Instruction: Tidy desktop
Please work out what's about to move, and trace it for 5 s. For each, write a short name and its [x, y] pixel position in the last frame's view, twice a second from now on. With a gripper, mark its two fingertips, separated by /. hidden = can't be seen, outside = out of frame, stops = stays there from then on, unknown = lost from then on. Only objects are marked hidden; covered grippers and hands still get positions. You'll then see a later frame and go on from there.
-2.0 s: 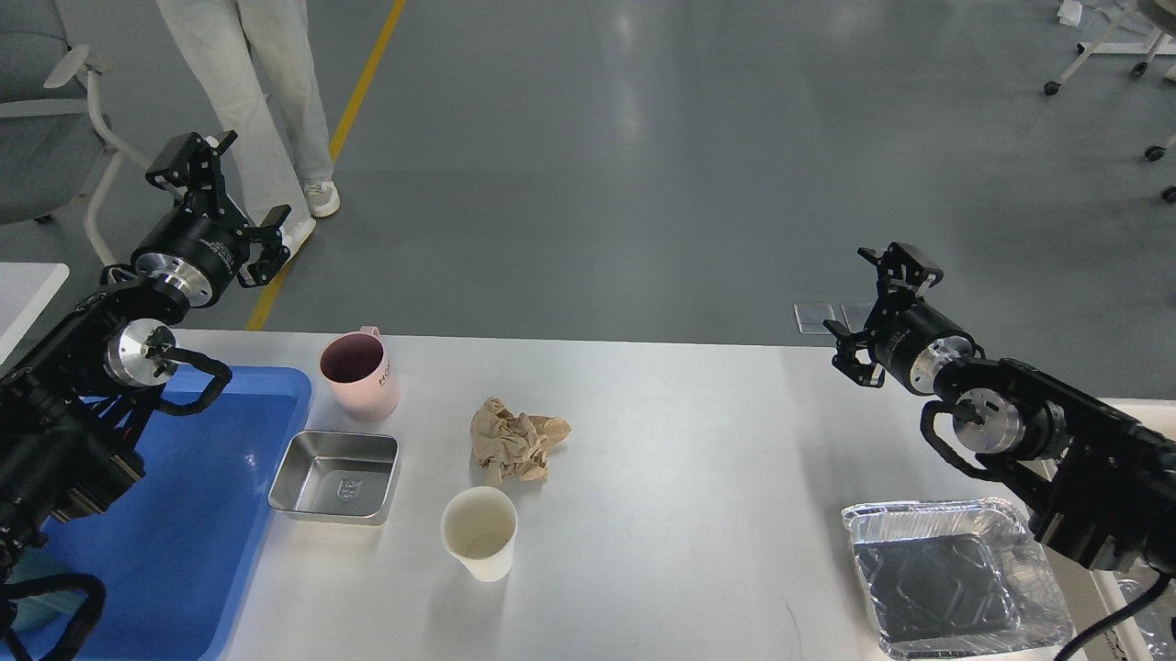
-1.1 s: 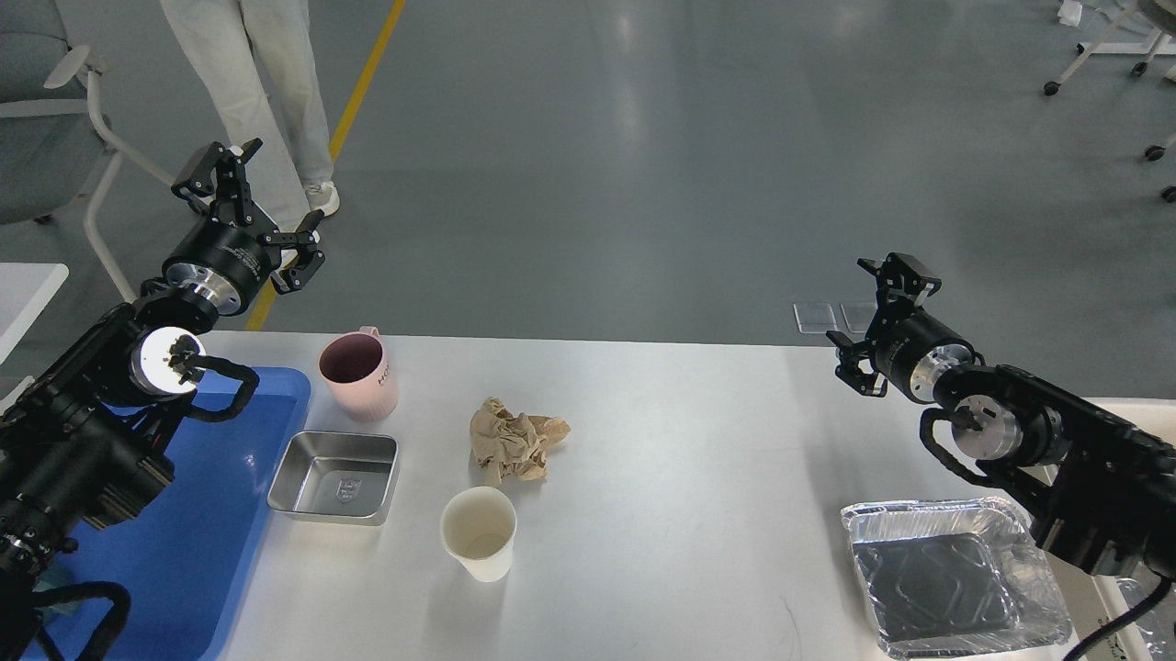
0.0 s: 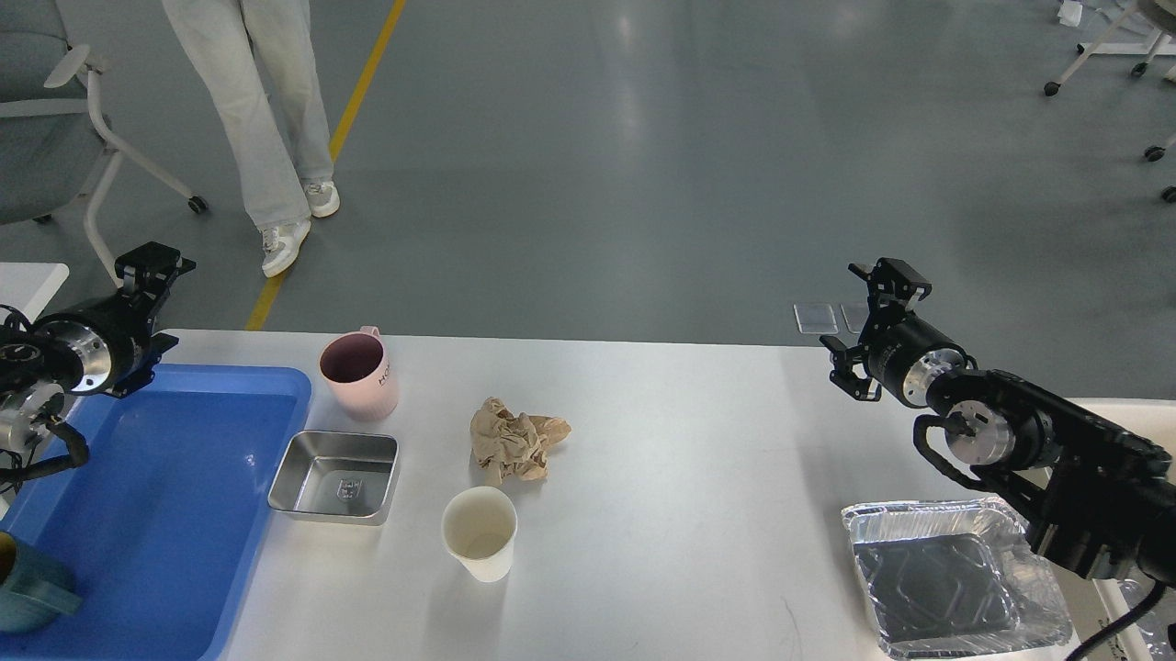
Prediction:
pink mug: [358, 373] [358, 373] [358, 373] [358, 373] [358, 373] [358, 373] [359, 373] [361, 374] [362, 375] [372, 378] [384, 381]
robot's left gripper: [184, 265]/[168, 334] [145, 199]/[111, 260] [60, 157]/[2, 209] outside [62, 183]/[0, 232] [241, 283]/[184, 320] [291, 303]/[238, 335] [345, 341]/[302, 363] [336, 357]/[308, 371] [333, 366]/[320, 373] [331, 371]/[331, 371]
robot's right gripper: [851, 264]/[824, 329] [842, 268]/[818, 333] [835, 269]/[811, 334] [827, 269]/[803, 334] [824, 270]/[802, 335] [824, 275]/[802, 340] [816, 282]/[796, 347] [819, 281]/[800, 346] [827, 282]/[808, 346] [830, 283]/[810, 348] [838, 282]/[818, 347]

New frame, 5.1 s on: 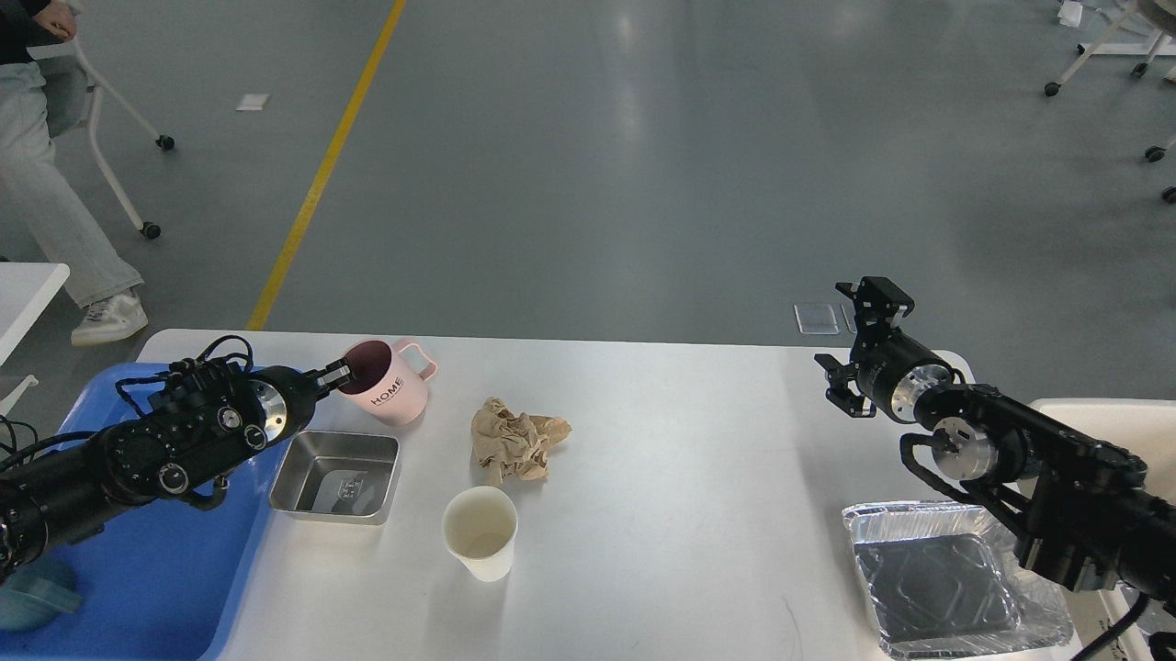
pink mug: [386, 382] [360, 359] [233, 278] [106, 197] [81, 301] [86, 444] [109, 555] [140, 581] [137, 596] [118, 611] [118, 611]
robot's left gripper: [332, 373]/[332, 373] [318, 357]/[318, 357] [235, 289]/[235, 289] [31, 195]/[31, 195] outside [0, 432]/outside [33, 546]/[32, 547] [73, 572]/[67, 575] [94, 552]/[47, 576] [87, 466]/[26, 506] [89, 236]/[48, 288]

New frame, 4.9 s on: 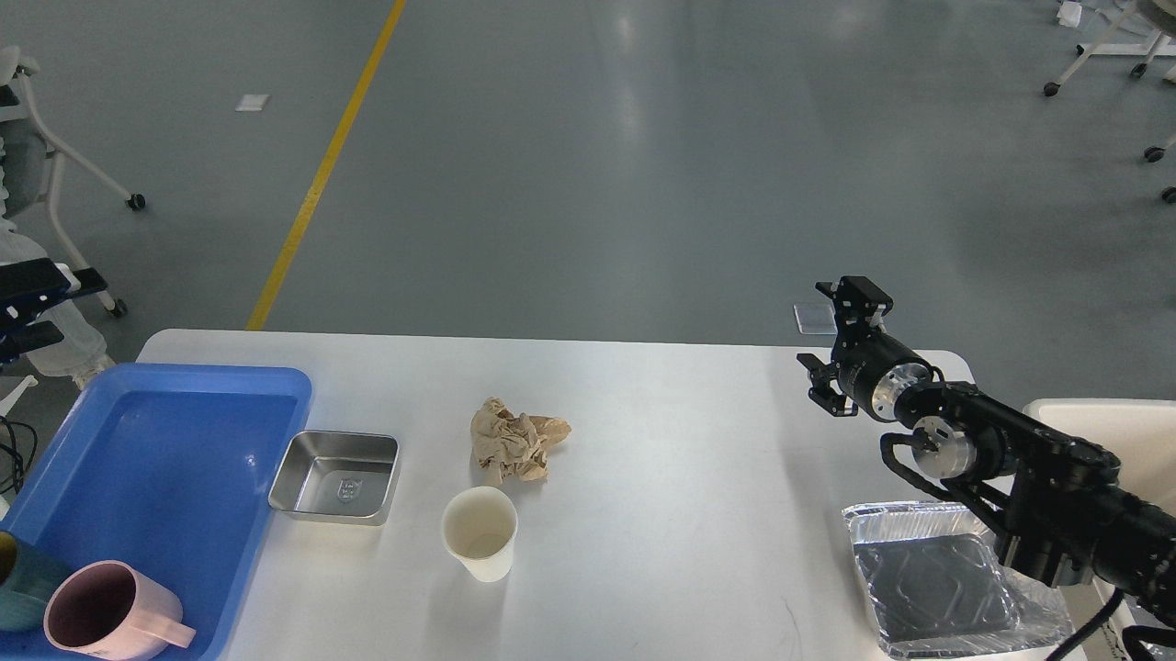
small steel tray: [334, 476] [334, 476] [334, 476] [334, 476] [334, 476] [334, 476] [334, 476] [338, 476] [340, 459] [369, 408] [262, 319]
robot's left gripper: [99, 283]/[57, 331] [41, 147]/outside [153, 194]/[109, 245] [270, 337]/[215, 359] [253, 424]/[213, 440] [278, 445]/[253, 456] [283, 466]/[267, 473] [283, 472]/[275, 475] [281, 475]/[281, 475] [314, 418]/[313, 418] [196, 322]/[194, 322]

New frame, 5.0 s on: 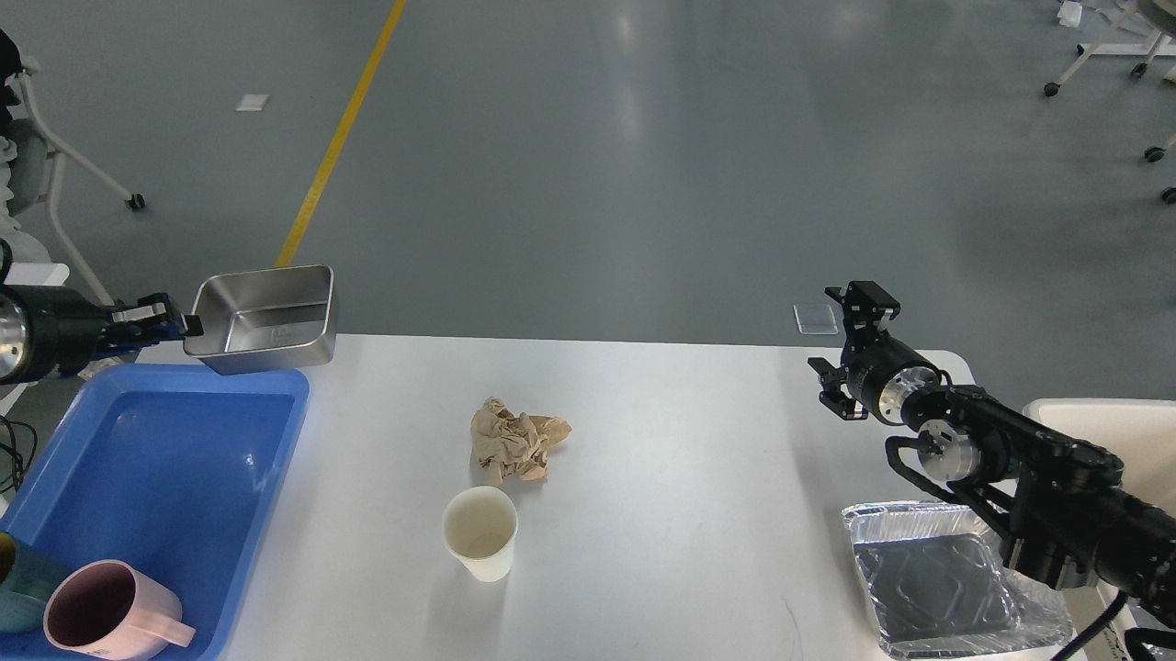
small steel tray: [263, 319] [155, 262] [104, 351] [122, 448] [172, 454] [181, 456] stops
robot's left gripper: [196, 322]/[195, 323] [68, 247]/[67, 247] [23, 372]/[23, 372] [46, 486]/[45, 486] [120, 482]/[110, 492] [152, 437]/[112, 481] [156, 178]/[156, 249] [221, 29]/[278, 113] [220, 98]/[303, 147] [246, 151]/[327, 189] [238, 172]/[319, 208]
robot's right gripper: [829, 287]/[813, 351] [827, 285]/[811, 350] [829, 289]/[813, 353] [837, 294]/[821, 358] [837, 295]/[821, 359] [835, 292]/[819, 356] [834, 282]/[817, 346] [854, 244]/[835, 310] [876, 241]/[858, 308] [898, 327]/[933, 374] [1081, 408]/[1150, 428]

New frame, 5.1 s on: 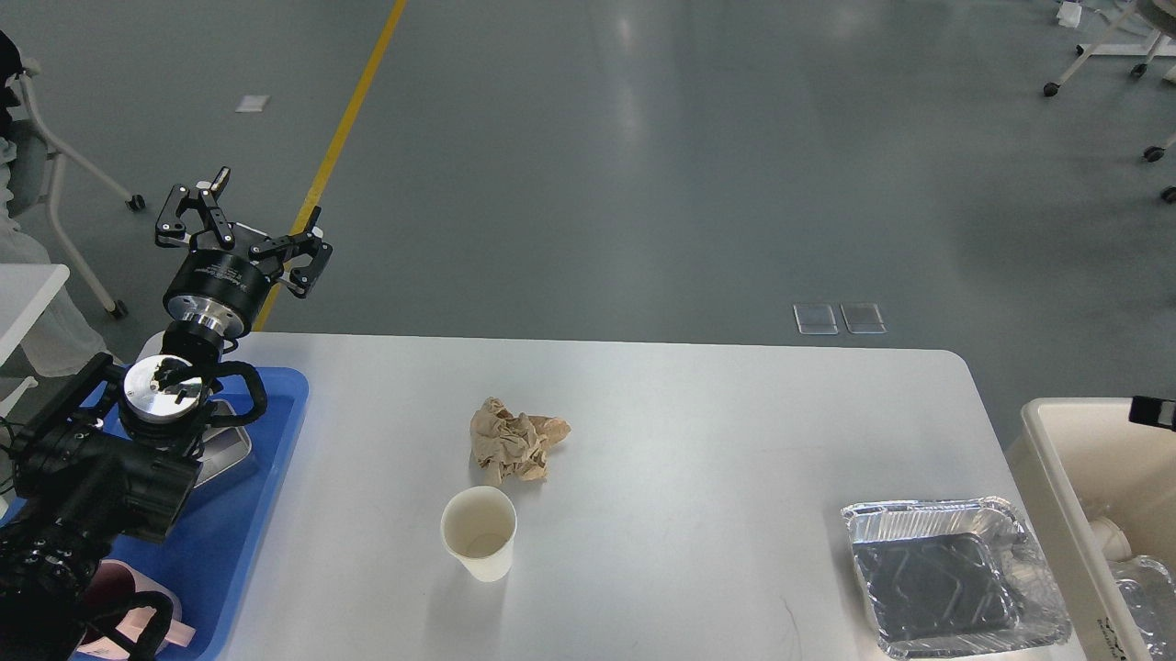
aluminium foil tray: [955, 577] [955, 577] [955, 577] [955, 577] [955, 577] [955, 577] [949, 578] [947, 580] [935, 518] [841, 458] [741, 448]
robot's left gripper: [238, 172]/[319, 208] [238, 172]/[319, 207] [244, 194]/[323, 229] [244, 208]/[321, 243] [246, 210]/[323, 245] [247, 211]/[324, 246] [248, 210]/[325, 245] [249, 210]/[326, 245] [243, 209]/[321, 244] [188, 180]/[261, 232] [166, 171]/[235, 227]
robot's right gripper: [1116, 404]/outside outside [1117, 445]/outside [1014, 545]/[1083, 531] [1000, 550]/[1057, 538] [996, 567]/[1030, 560] [1010, 570]/[1015, 569] [1012, 579]/[1012, 579] [1006, 493]/[1006, 493] [925, 426]/[925, 426] [811, 423]/[811, 423]

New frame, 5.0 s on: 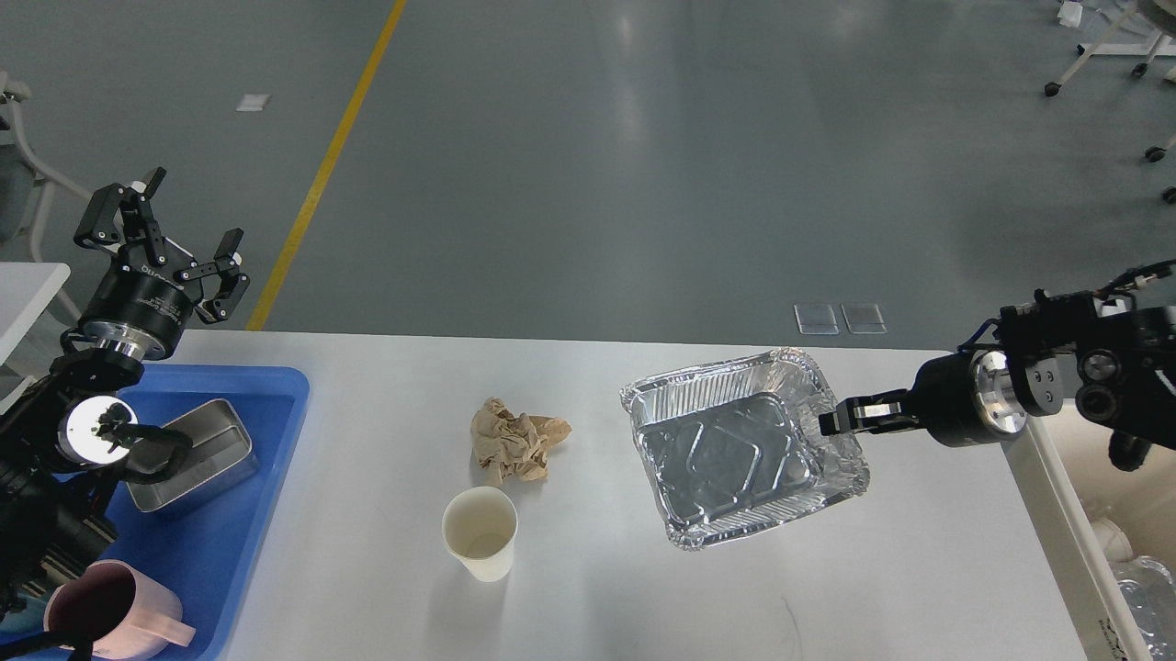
aluminium foil tray: [744, 448] [706, 452] [702, 446] [700, 457] [697, 458] [694, 461] [692, 461] [689, 463] [685, 467] [691, 472] [696, 472]
robot's left gripper: [166, 172]/[235, 228] [163, 170]/[232, 225] [160, 162]/[207, 220] [237, 230]/[252, 295] [102, 214]/[78, 281] [4, 220]/outside [60, 276]/[2, 334] [161, 427]/[95, 479] [127, 414]/[49, 459] [210, 395]/[146, 437] [354, 454]/[295, 488]
robot's right gripper: [820, 419]/[820, 419] [777, 431]/[777, 431] [773, 429]/[773, 429] [773, 436]/[773, 436] [769, 437]/[769, 437] [766, 440]/[766, 440] [765, 441]/[765, 441] [762, 444]/[762, 444] [756, 445]/[756, 445] [760, 446]/[760, 446] [771, 456]/[771, 456]

